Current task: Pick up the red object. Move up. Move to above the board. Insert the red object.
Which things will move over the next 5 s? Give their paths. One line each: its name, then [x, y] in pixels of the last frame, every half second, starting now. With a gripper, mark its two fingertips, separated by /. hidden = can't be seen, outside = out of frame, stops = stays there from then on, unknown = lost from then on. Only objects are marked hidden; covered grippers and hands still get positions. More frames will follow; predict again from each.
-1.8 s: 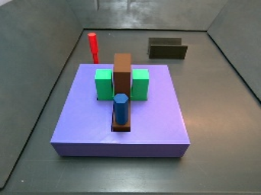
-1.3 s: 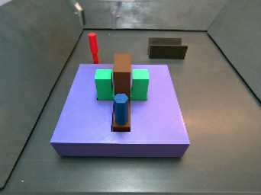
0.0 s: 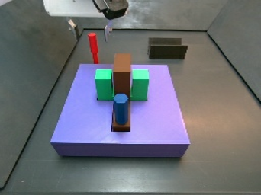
red peg: [94, 48] [94, 48] [94, 48] [94, 48] [92, 48] [92, 47] [93, 46] [92, 32] [87, 5] hidden hidden
gripper: [106, 41]/[78, 40] [106, 42]/[78, 42] [105, 42]/[78, 42] [104, 44]/[76, 43] [97, 44]/[84, 44] [95, 43]/[83, 43] [97, 42]/[85, 41] [96, 27]/[83, 26] outside outside outside

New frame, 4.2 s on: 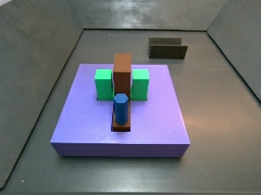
red peg: hidden hidden hidden [125, 0] [125, 18] [125, 36] [124, 41] [123, 44] [123, 46] [122, 48] [121, 49]
gripper: outside outside outside outside [135, 8]/[115, 7] [134, 32]/[116, 30] [133, 34]/[116, 32] [132, 38]/[115, 37] [131, 40]/[114, 38] [130, 42]/[113, 40] [130, 42]/[113, 40]

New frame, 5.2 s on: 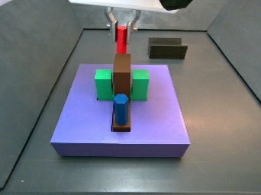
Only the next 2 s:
red peg: [121, 49] [127, 50] [127, 55] [126, 59] [125, 64]
gripper: [130, 42]/[113, 40] [136, 44]/[119, 42] [133, 47]/[117, 44] [132, 51]/[116, 49] [133, 60]/[117, 58]

